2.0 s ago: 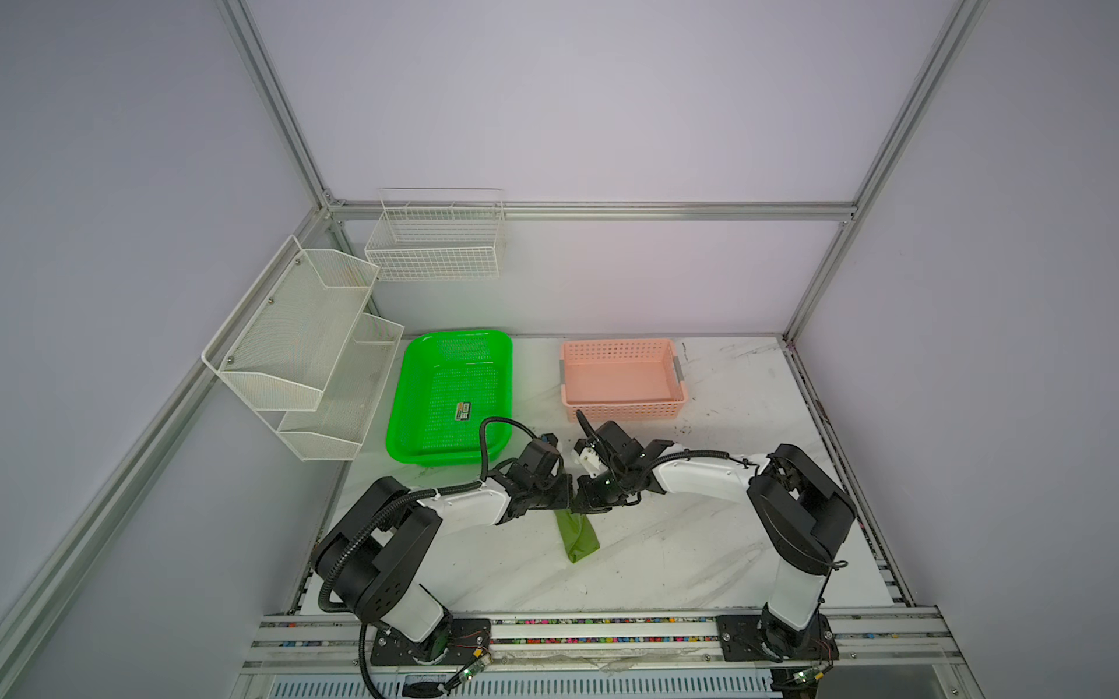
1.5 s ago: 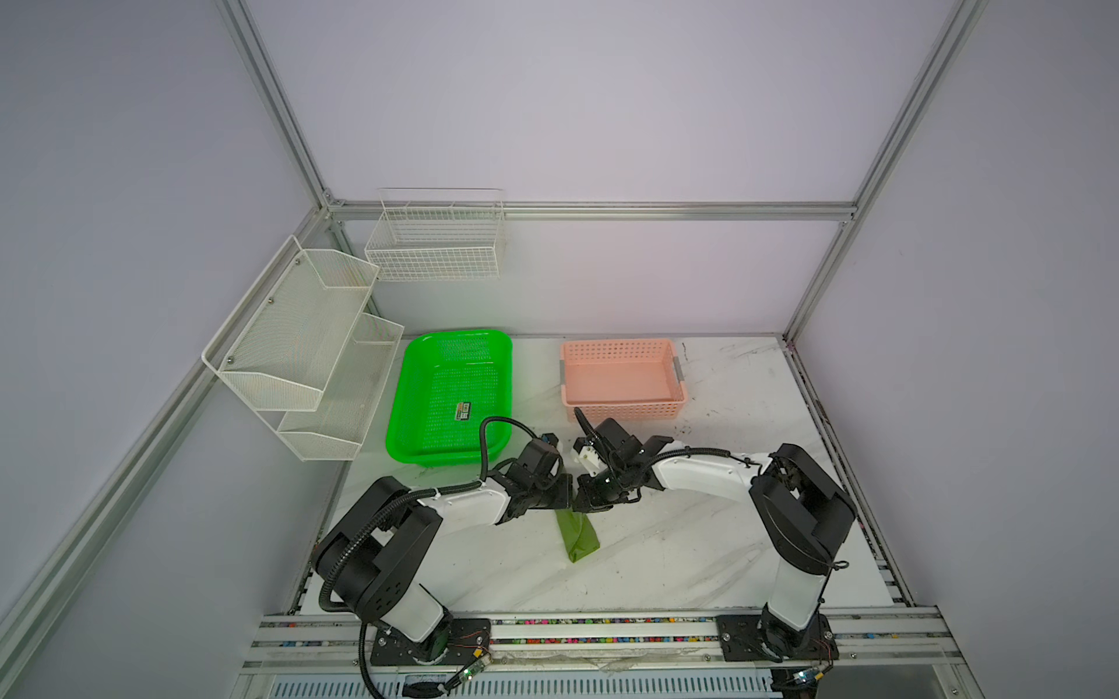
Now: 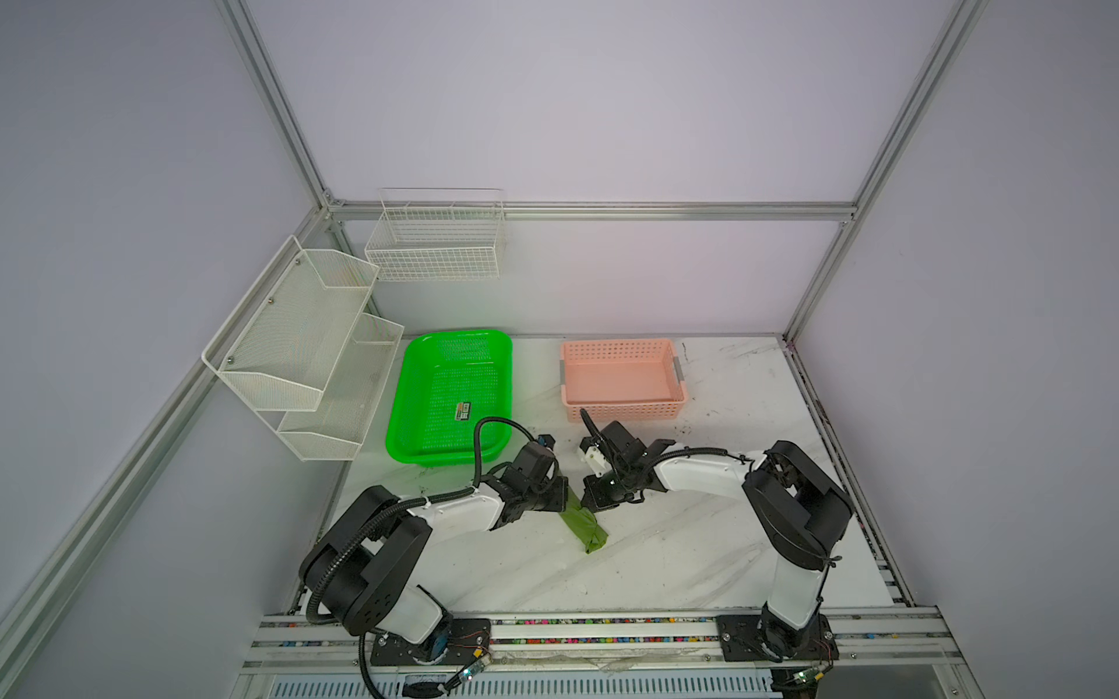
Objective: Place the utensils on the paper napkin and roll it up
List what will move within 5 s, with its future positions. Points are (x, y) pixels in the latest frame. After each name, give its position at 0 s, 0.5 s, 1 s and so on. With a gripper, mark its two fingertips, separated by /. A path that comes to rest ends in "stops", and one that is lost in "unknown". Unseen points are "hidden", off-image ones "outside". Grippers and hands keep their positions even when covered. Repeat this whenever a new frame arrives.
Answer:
robot's left gripper: (562, 493)/(563, 493) (558, 478)/(565, 478) (596, 488)/(600, 489) (603, 521)/(605, 521) (601, 529)/(603, 530) (595, 535)/(597, 535) (586, 541)/(588, 541) (582, 543)/(584, 543) (584, 544)/(585, 543) (583, 543)/(585, 543) (565, 546)/(574, 546)
robot's right gripper: (585, 504)/(586, 504) (586, 506)/(587, 506) (587, 504)/(588, 504) (586, 505)/(587, 504) (586, 505)/(587, 505) (586, 505)/(587, 505) (585, 506)/(586, 506) (586, 502)/(594, 501) (583, 481)/(594, 479) (580, 516)/(589, 514) (578, 519)/(583, 518)

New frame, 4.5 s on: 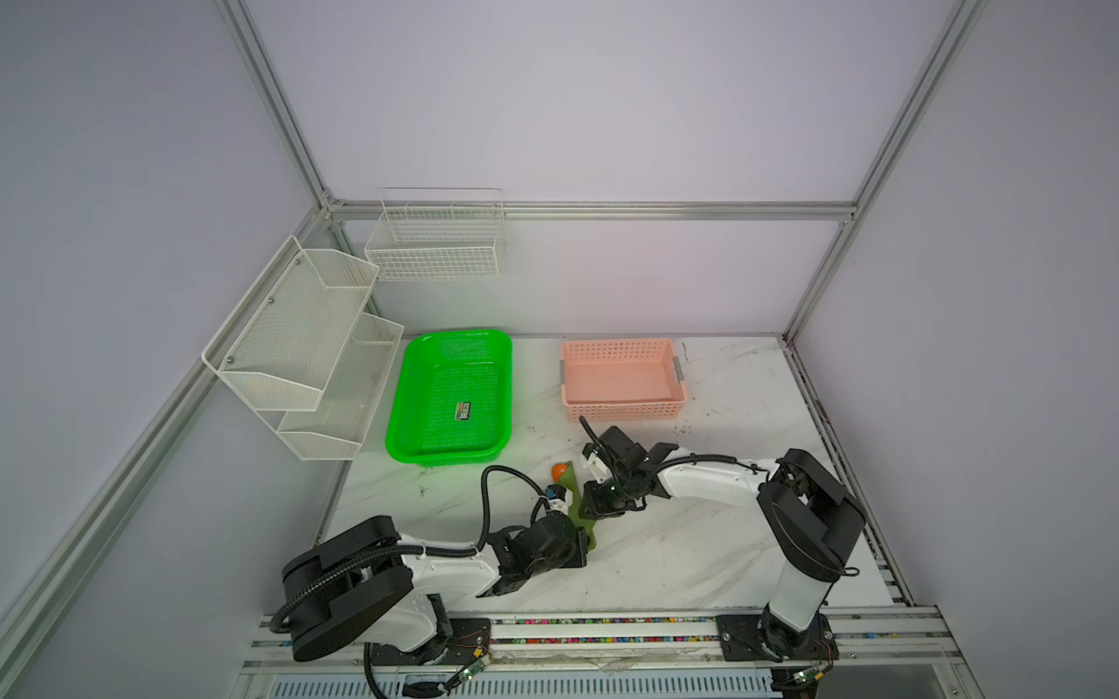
robot's left gripper: (583, 543)/(585, 543) (565, 546)/(574, 546) (532, 516)/(549, 513) (542, 515)/(556, 513) (563, 512)/(572, 512) (565, 532)/(571, 531) stops
robot's right gripper: (580, 516)/(589, 514) (578, 519)/(583, 518) (580, 520)/(582, 520) (580, 520)/(582, 520) (580, 520)/(581, 520) (576, 519)/(577, 519) (576, 517)/(577, 517) (579, 487)/(582, 487) (556, 493)/(558, 493) (549, 507)/(550, 507) (547, 506)/(547, 506)

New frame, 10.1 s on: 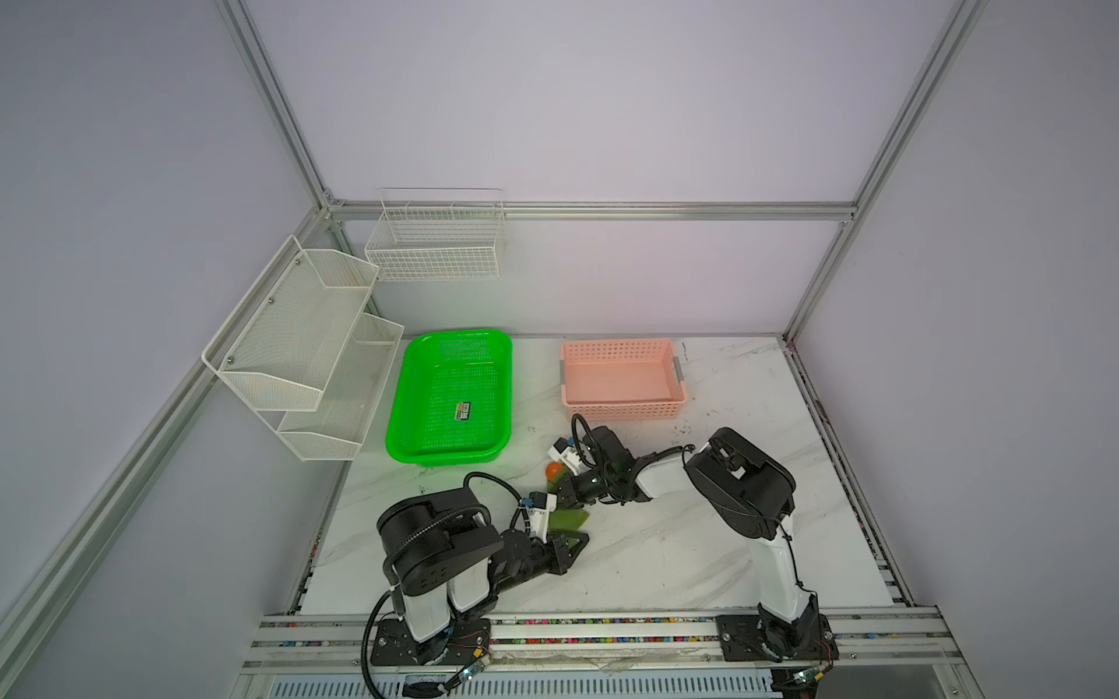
robot's left gripper: (586, 540)/(587, 540) (576, 506)/(577, 506) (570, 513)/(571, 513) (569, 528)/(570, 529) (576, 542)/(577, 543) (560, 538)/(565, 538) (542, 529)/(553, 529) (551, 529)/(563, 529) stops
robot's right gripper: (544, 505)/(545, 505) (545, 505)/(545, 505) (545, 502)/(546, 502) (545, 502)/(546, 502) (545, 502)/(546, 502) (545, 502)/(546, 502) (545, 502)/(546, 502) (545, 502)/(546, 502) (545, 502)/(546, 502) (546, 500)/(547, 500) (553, 477)/(560, 477)

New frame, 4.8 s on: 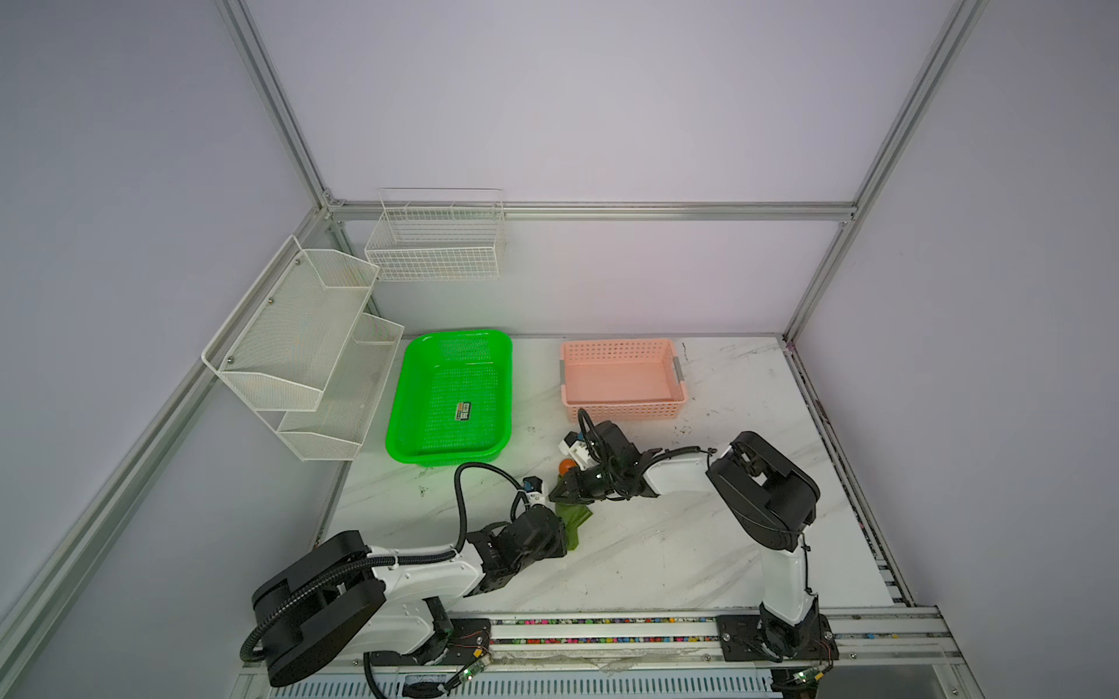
green paper napkin: (572, 507) (572, 506) (571, 506) (568, 507) (565, 507) (562, 509) (560, 508) (559, 509) (558, 513) stops
robot's left gripper: (559, 529)/(562, 529) (560, 528)/(563, 528) (560, 529)/(564, 528) (560, 531)/(571, 530) (540, 506)/(556, 502) (544, 510)/(558, 506) (553, 504)/(565, 500) (556, 504)/(563, 502) (556, 510)/(558, 509) stops
robot's right gripper: (551, 496)/(556, 497) (561, 476)/(569, 476) (569, 504)/(578, 504) (571, 510)/(580, 511) (569, 510)/(578, 510) (565, 512)/(573, 512) (561, 513)/(566, 513) (561, 513)/(566, 513) (560, 516)/(566, 516) (565, 522)/(573, 522) (565, 523)/(574, 524)

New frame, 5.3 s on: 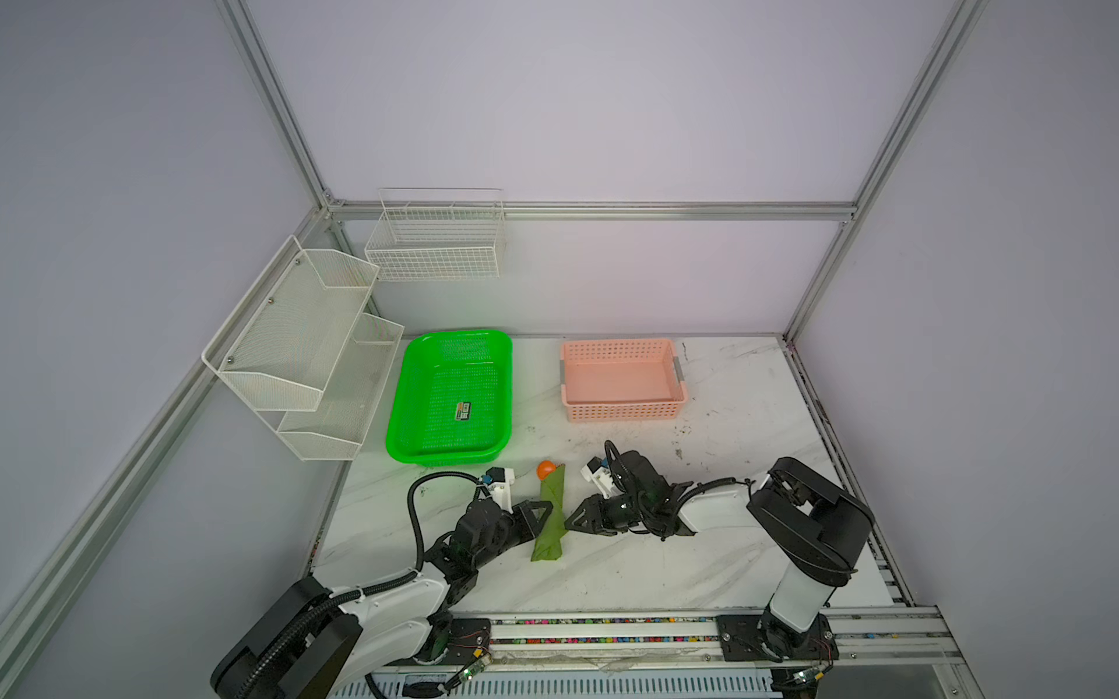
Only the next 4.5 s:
green paper napkin: (549, 514) (539, 504) (535, 495) (535, 485) (535, 482) (535, 481) (535, 477) stops
orange plastic spoon: (547, 503) (535, 492) (530, 483) (531, 475) (530, 472) (530, 471) stops
robot's left gripper: (548, 506)/(550, 506) (536, 495)/(537, 495) (532, 488)/(533, 488) (533, 474)/(534, 474) (533, 474)/(534, 474) (533, 473)/(534, 472) (533, 469)/(534, 469) stops
robot's right gripper: (566, 526)/(575, 528) (579, 480)/(593, 480) (544, 492)/(560, 483) (539, 501)/(555, 494) (534, 497)/(549, 490) (530, 498)/(545, 491) (530, 491)/(540, 486) stops

